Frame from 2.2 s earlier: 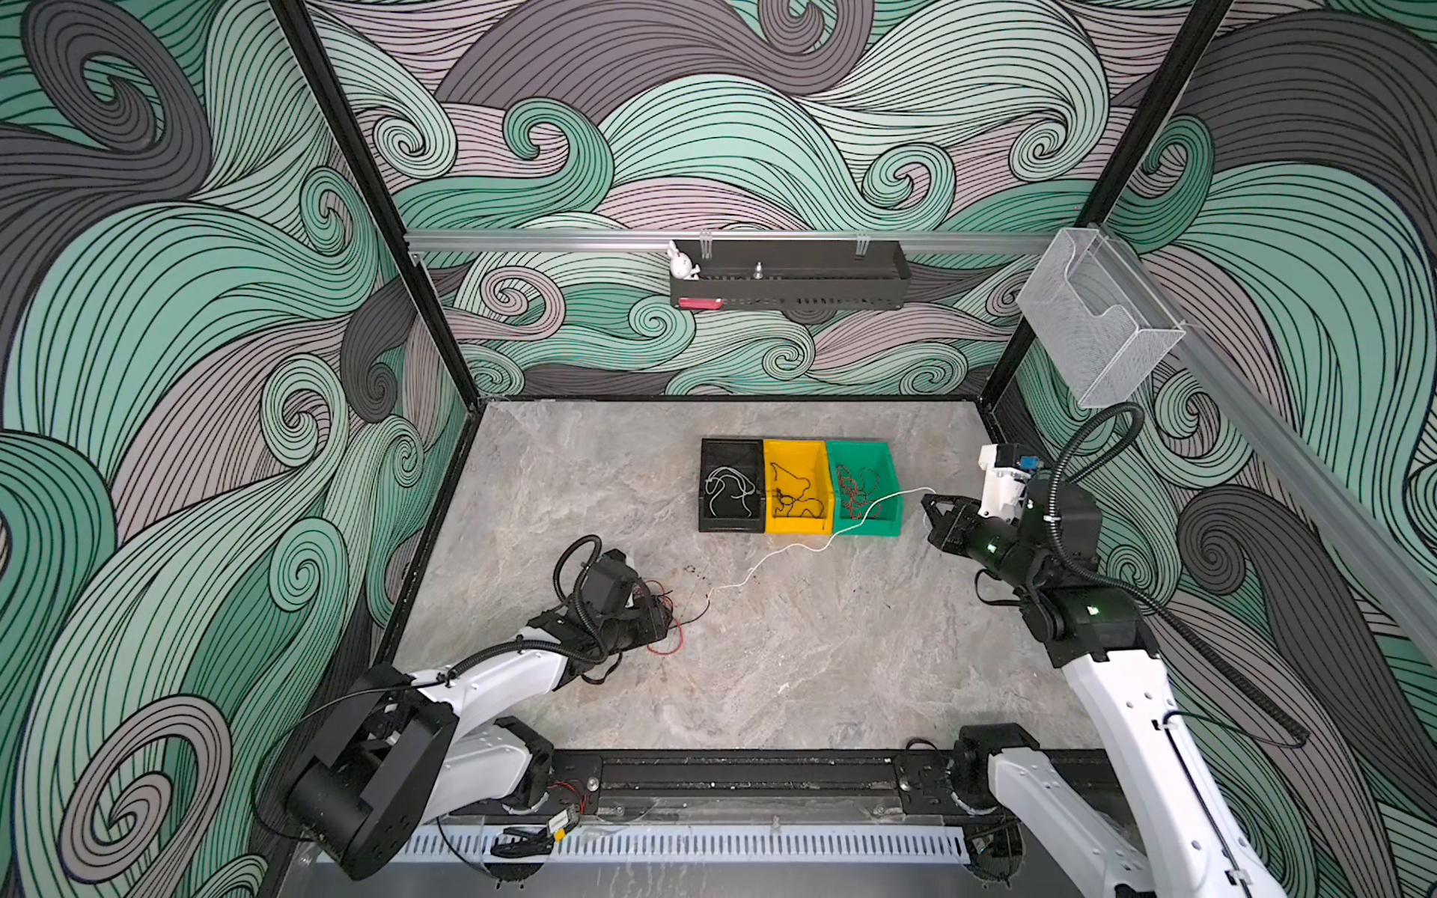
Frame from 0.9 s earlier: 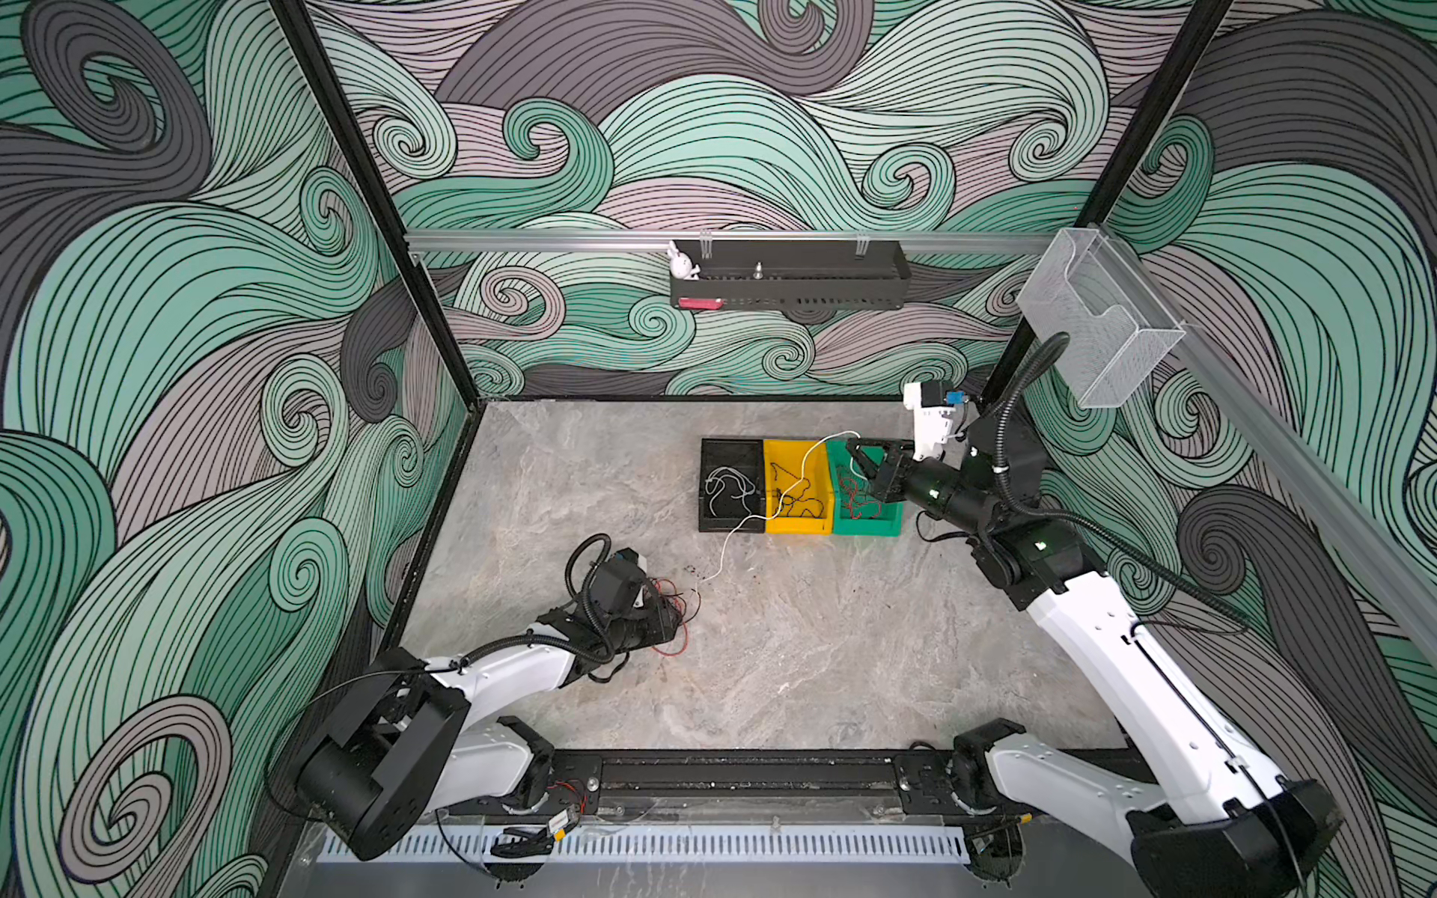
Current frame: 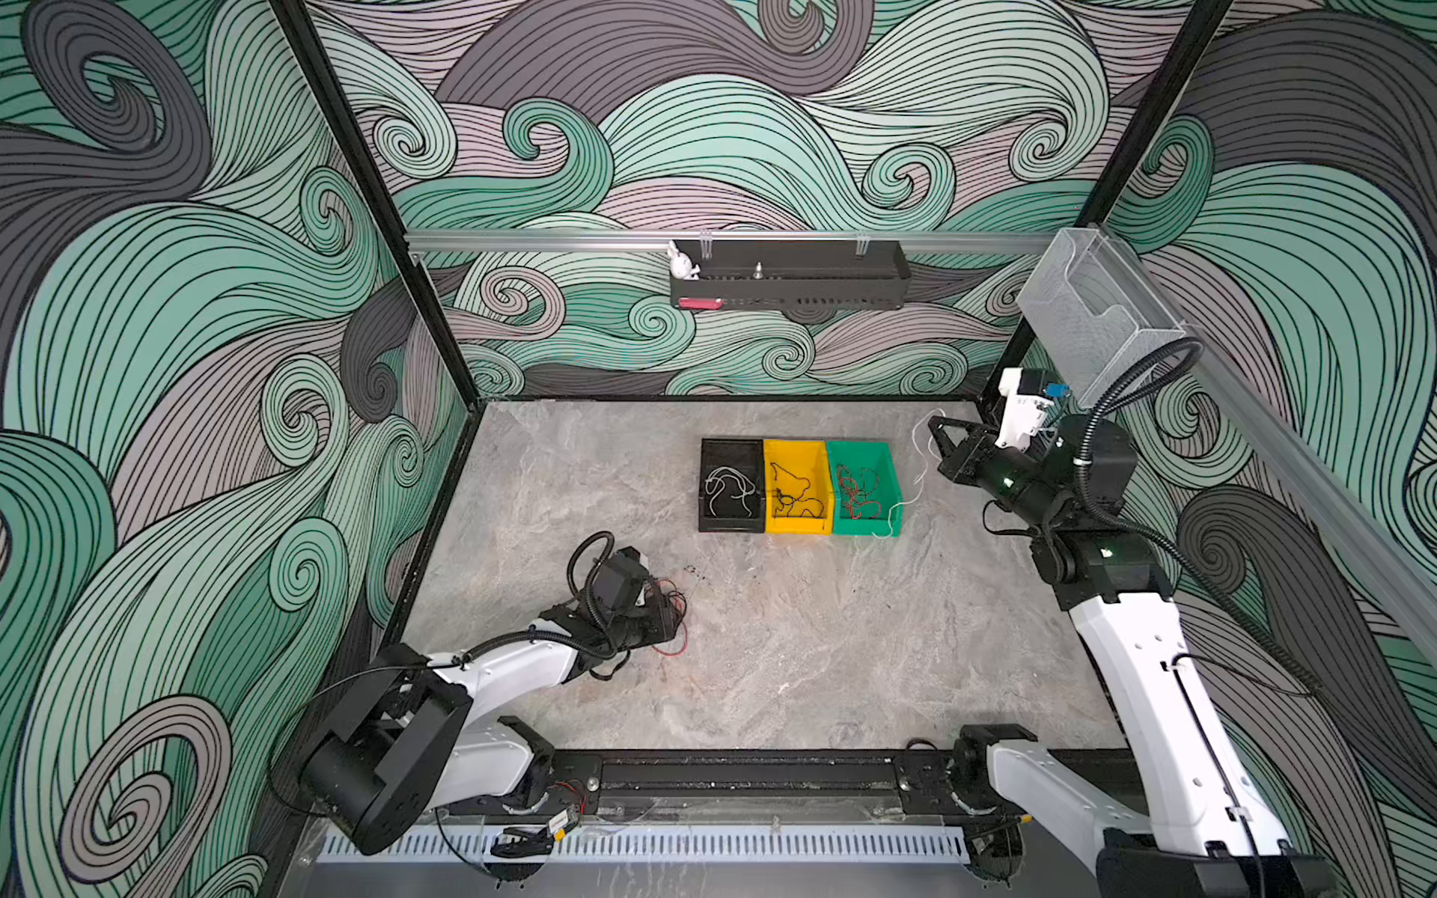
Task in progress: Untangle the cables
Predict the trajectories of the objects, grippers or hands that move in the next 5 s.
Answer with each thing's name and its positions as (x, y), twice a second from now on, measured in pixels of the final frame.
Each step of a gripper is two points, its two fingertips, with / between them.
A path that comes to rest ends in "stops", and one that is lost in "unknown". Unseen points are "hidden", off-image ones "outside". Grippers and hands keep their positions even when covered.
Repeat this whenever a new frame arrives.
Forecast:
white cable: (909, 483) (853, 481) (797, 469) (749, 450) (735, 457) (731, 477) (729, 486) stops
right gripper: (932, 418)/(930, 424) (877, 422)/(874, 429) (825, 417)/(823, 424) (781, 403)/(779, 410) (756, 406)/(756, 413) (756, 447)/(756, 456) (754, 469)/(754, 479) (749, 476)/(750, 487) (744, 483)/(746, 495) (728, 510)/(731, 522) (707, 545)/(711, 557)

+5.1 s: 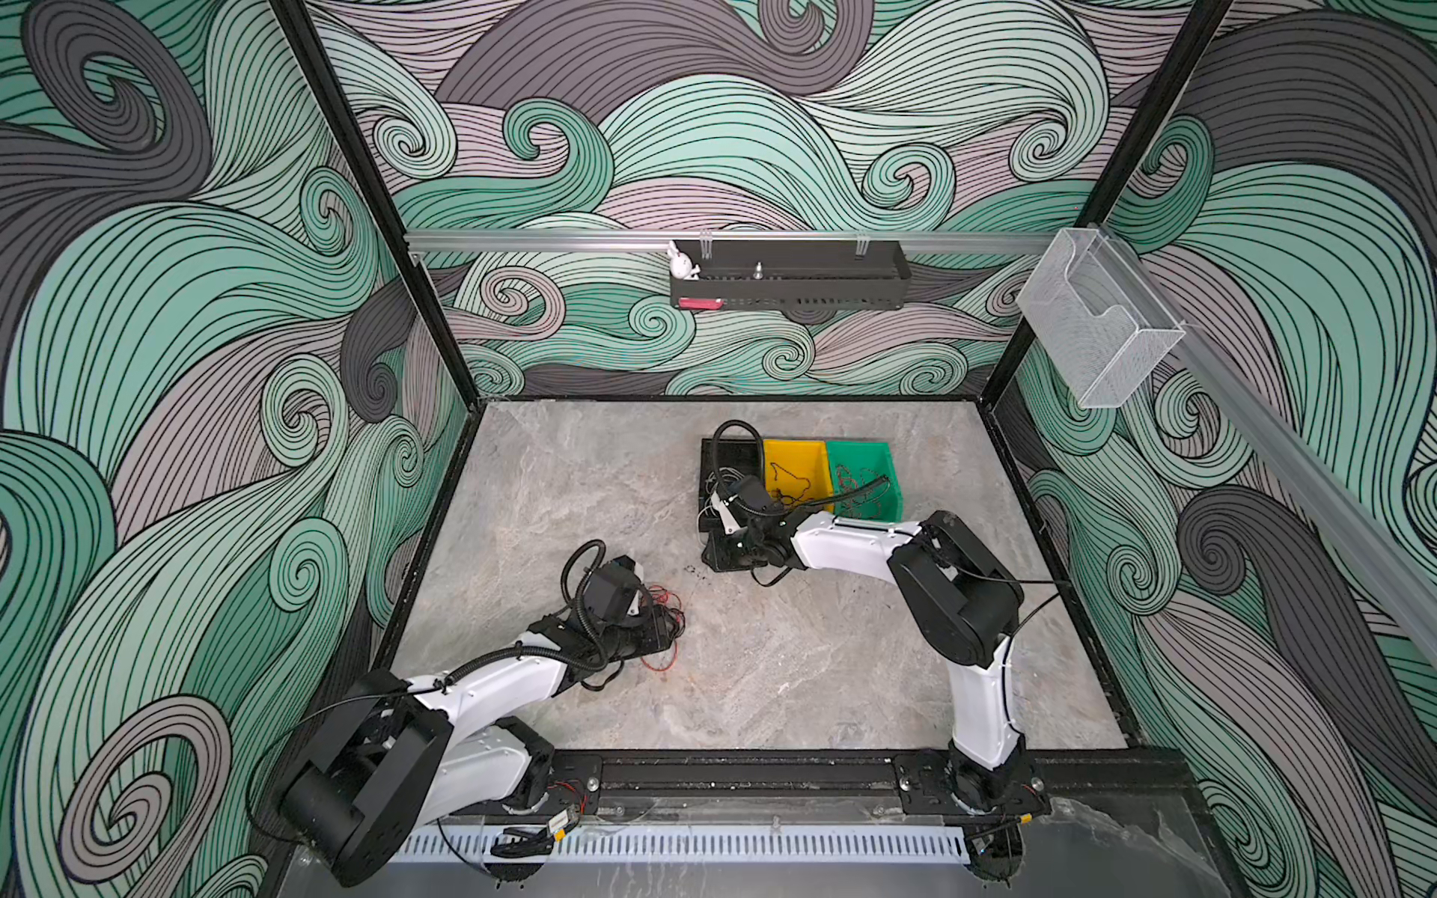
right gripper: (703, 552)/(707, 563) (712, 520)/(716, 531) (722, 487)/(725, 498) (724, 482)/(727, 492) (738, 474)/(741, 486) (726, 483)/(730, 495) (716, 481)/(722, 491) (723, 475)/(730, 486) (748, 474)/(751, 492) (744, 536)/(752, 555) (711, 586)/(722, 604)

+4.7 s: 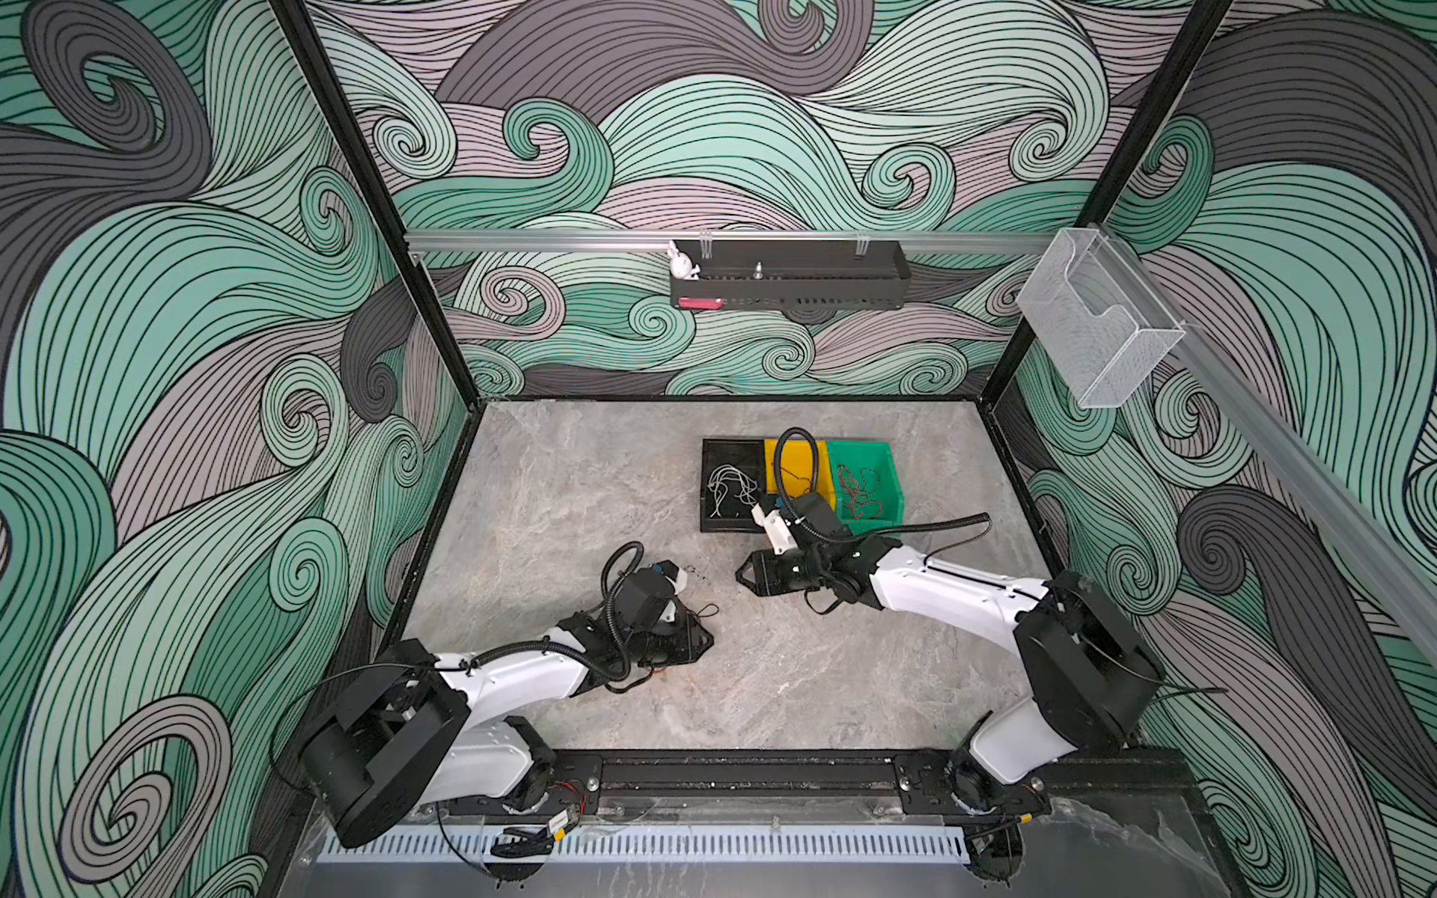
black cable: (685, 620) (678, 617) (685, 614) (692, 611) (718, 604) (757, 595) (779, 600) (793, 594) (784, 594) (760, 609) (731, 627)
left gripper: (707, 649)/(710, 633) (671, 642)/(678, 622) (665, 643)/(670, 627) (658, 644)/(662, 633) (658, 642)/(662, 633) (653, 642)/(658, 633) (645, 639)/(650, 630) stops
right gripper: (736, 570)/(748, 588) (694, 597)/(705, 615) (712, 602)/(720, 614) (730, 606)/(734, 613) (793, 590)/(795, 597) (855, 566)/(858, 572) (904, 559)/(906, 566) (936, 551)/(938, 557) (923, 538)/(926, 547) (863, 557)/(865, 566) (839, 563)/(842, 580)

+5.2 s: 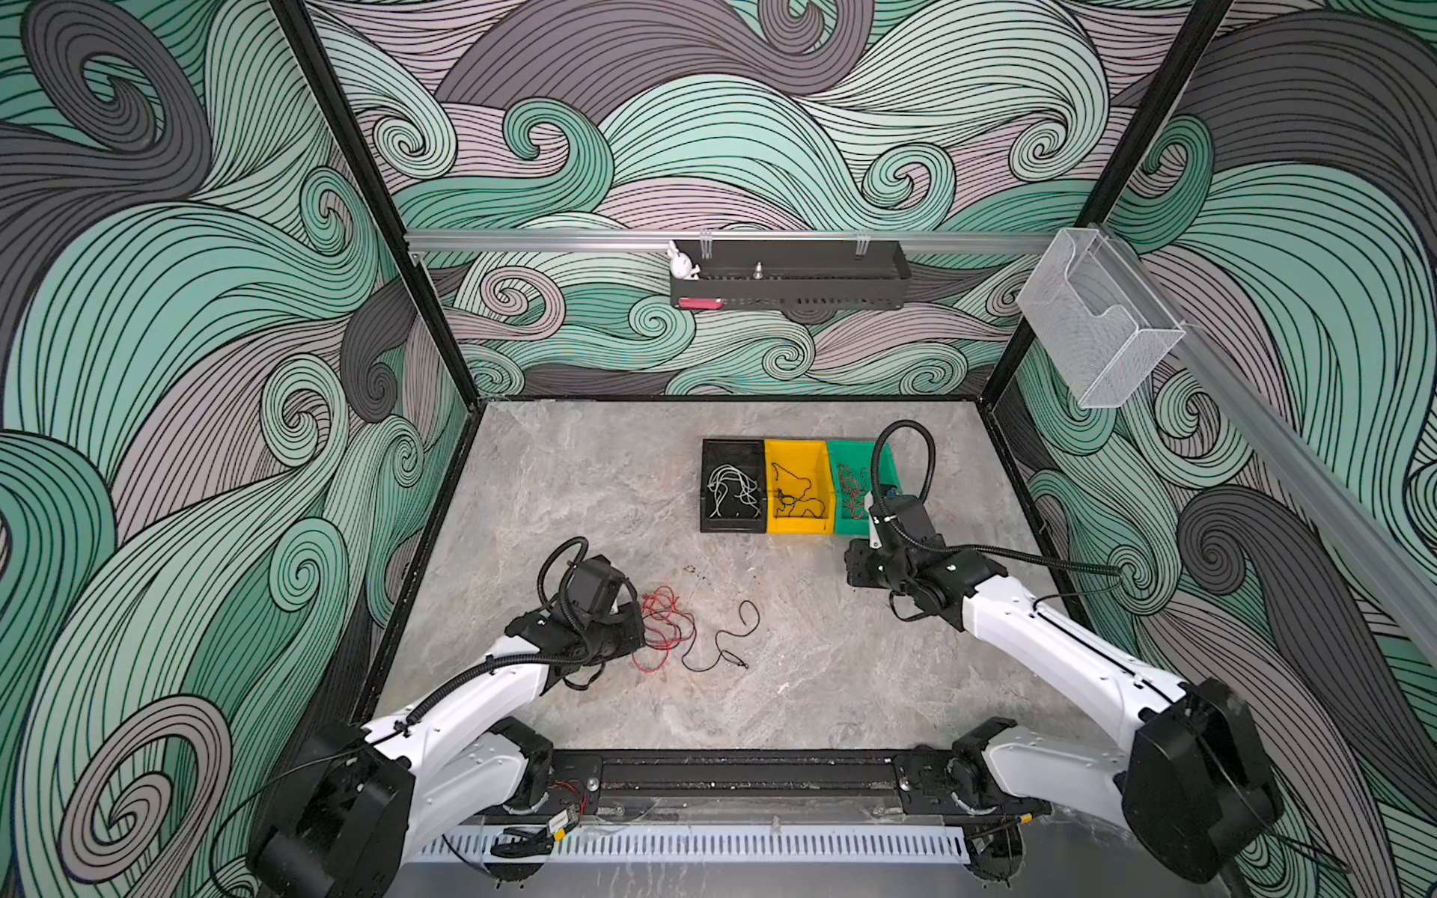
black cable: (714, 638) (710, 644) (705, 647) (705, 647) (736, 635) (764, 615) (772, 616) (766, 623) (758, 626) (748, 631) (743, 631)
left gripper: (642, 638)/(647, 629) (642, 635)/(647, 626) (642, 635)/(647, 626) (640, 637)/(645, 628) (638, 638)/(642, 629) (638, 638)/(642, 629) (636, 639)/(642, 626) (650, 632)/(654, 613) (664, 627)/(667, 607) stops
right gripper: (847, 559)/(851, 584) (714, 635)/(727, 656) (703, 656)/(718, 680) (715, 660)/(724, 676) (784, 631)/(789, 639) (844, 605)/(847, 612) (864, 595)/(866, 602) (854, 599)/(858, 607) (819, 609)/(826, 621) (764, 622)/(773, 641) (728, 628)/(740, 650)

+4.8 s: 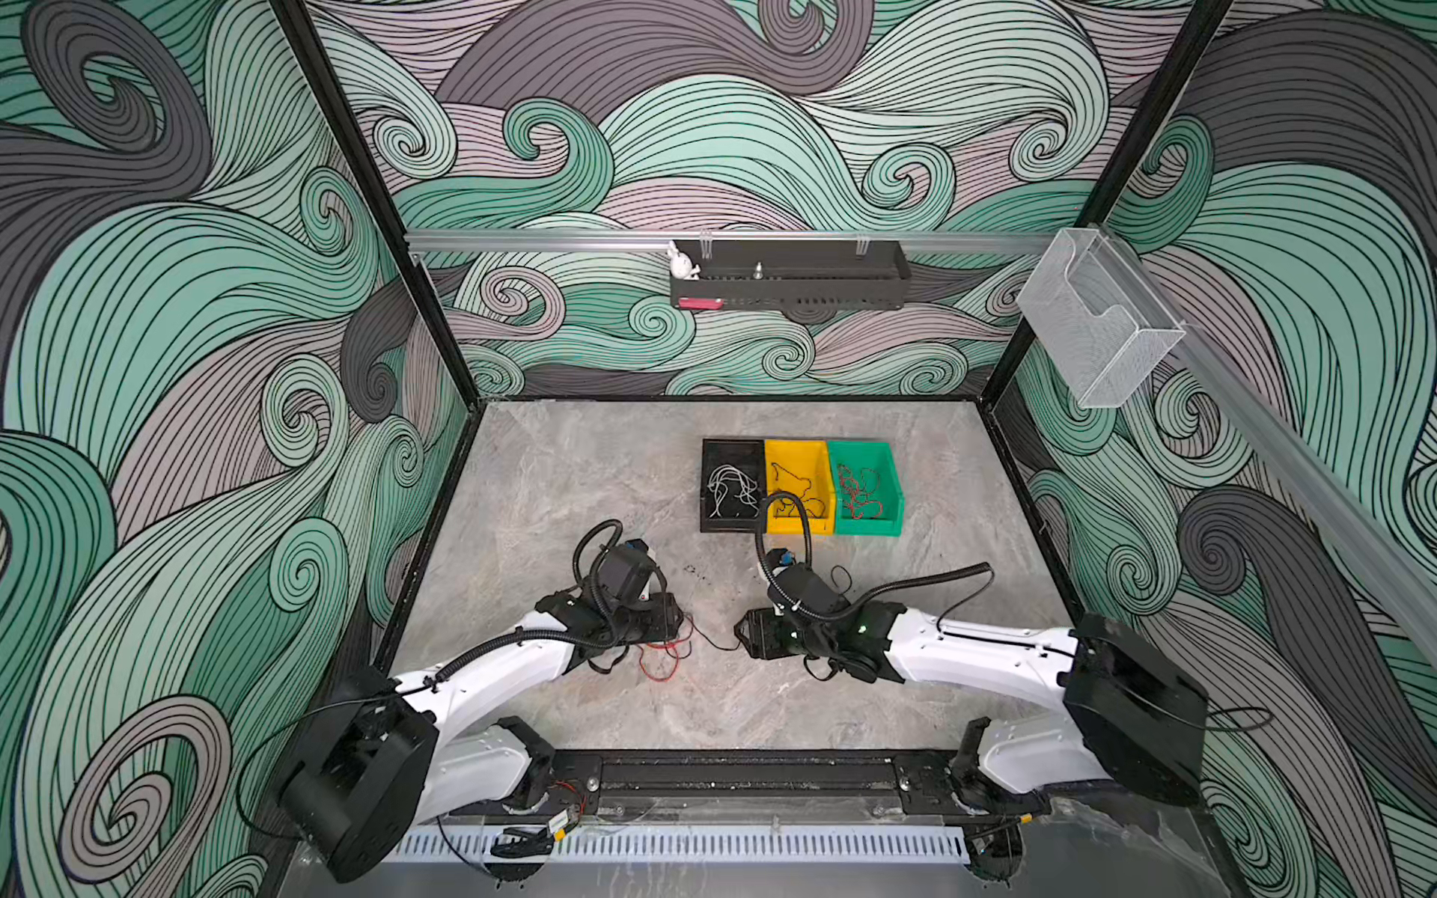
black cable: (743, 633) (743, 629) (744, 621) (734, 615) (715, 615) (707, 613) (727, 601) (757, 584) (808, 565) (815, 539) (809, 515)
red cable: (665, 644) (660, 640) (656, 635) (644, 631) (642, 630) (642, 625) (635, 623) (626, 621) (615, 617) (620, 613) (640, 614)
left gripper: (676, 629)/(680, 611) (662, 631)/(669, 620) (656, 626)/(662, 617) (642, 623)/(646, 614) (639, 614)/(643, 605) (629, 620)/(634, 611) (622, 620)/(626, 611) (615, 617)/(620, 608) (606, 614)/(610, 605) (607, 611)/(611, 602) (622, 614)/(626, 605)
right gripper: (734, 629)/(746, 651) (721, 626)/(734, 649) (742, 624)/(748, 635) (783, 621)/(789, 635) (717, 625)/(730, 644) (688, 617)/(696, 628) (713, 603)/(719, 612) (758, 588)/(762, 595) (810, 569)/(812, 578) (825, 546)/(827, 554) (807, 490)/(809, 497)

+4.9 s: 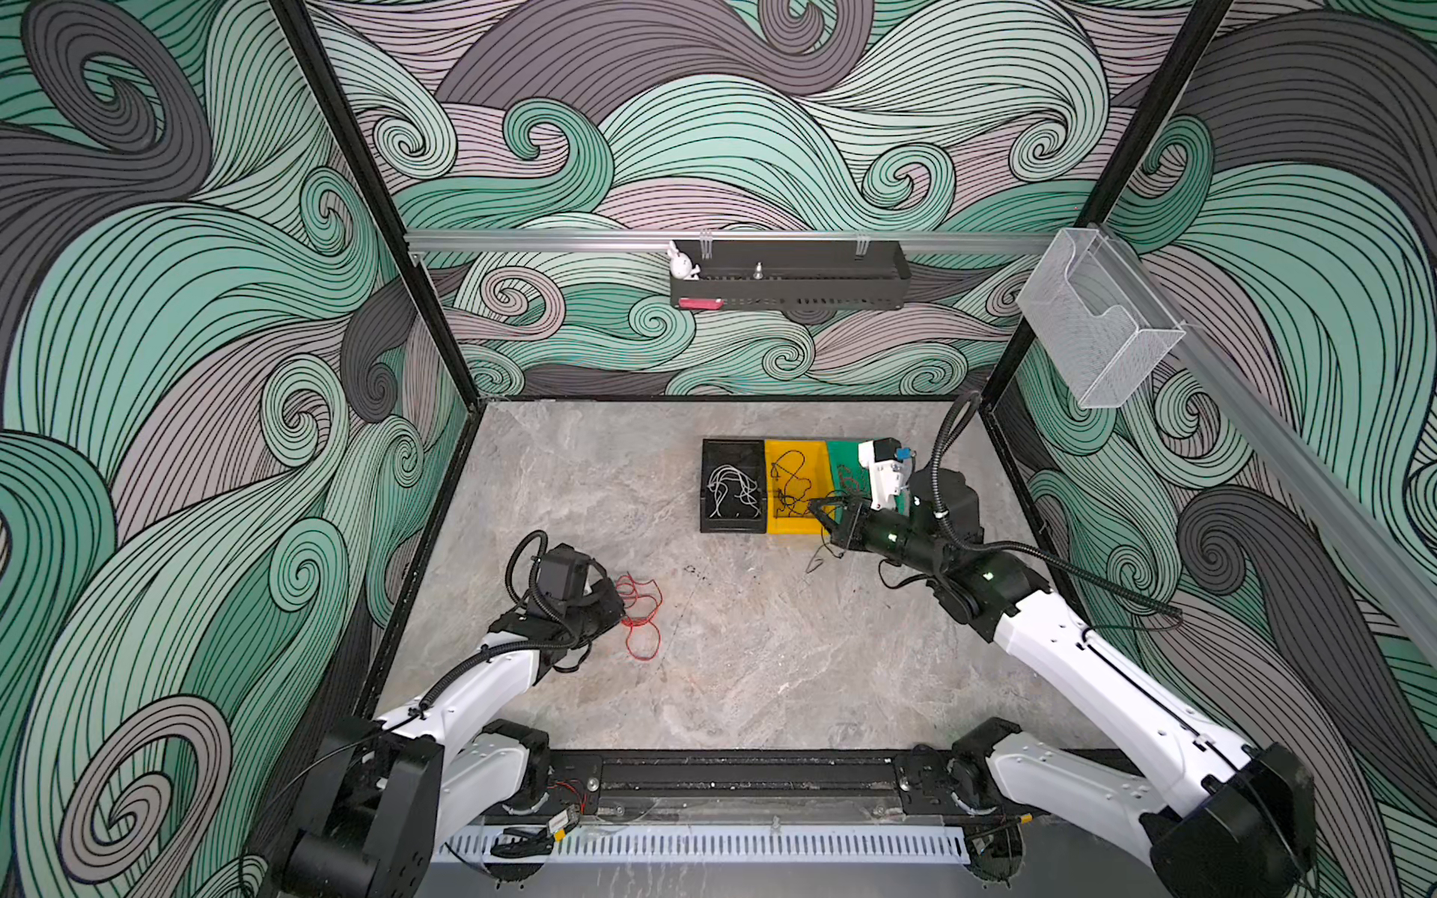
black cable: (811, 521) (805, 497) (799, 473) (795, 459) (791, 460) (794, 476) stops
red cable: (638, 613) (647, 618) (656, 623) (662, 626) (662, 626) (662, 626) (665, 628) (675, 626) (693, 627) (707, 631) (710, 631)
left gripper: (620, 613)/(624, 604) (629, 616)/(632, 607) (638, 619)/(641, 610) (644, 622)/(647, 613) (644, 622)/(647, 613) (644, 622)/(647, 613) (647, 622)/(650, 613) (658, 620)/(660, 611) (677, 619)/(680, 610) (691, 619)/(694, 610) (694, 615)/(696, 606)
right gripper: (808, 503)/(811, 510) (803, 455)/(805, 462) (797, 408)/(799, 414) (791, 382)/(793, 388) (788, 429)/(791, 436) (792, 467)/(796, 475) (787, 467)/(793, 479) (791, 468)/(798, 484) (774, 522)/(784, 540) (734, 593)/(747, 612) (719, 606)/(732, 629)

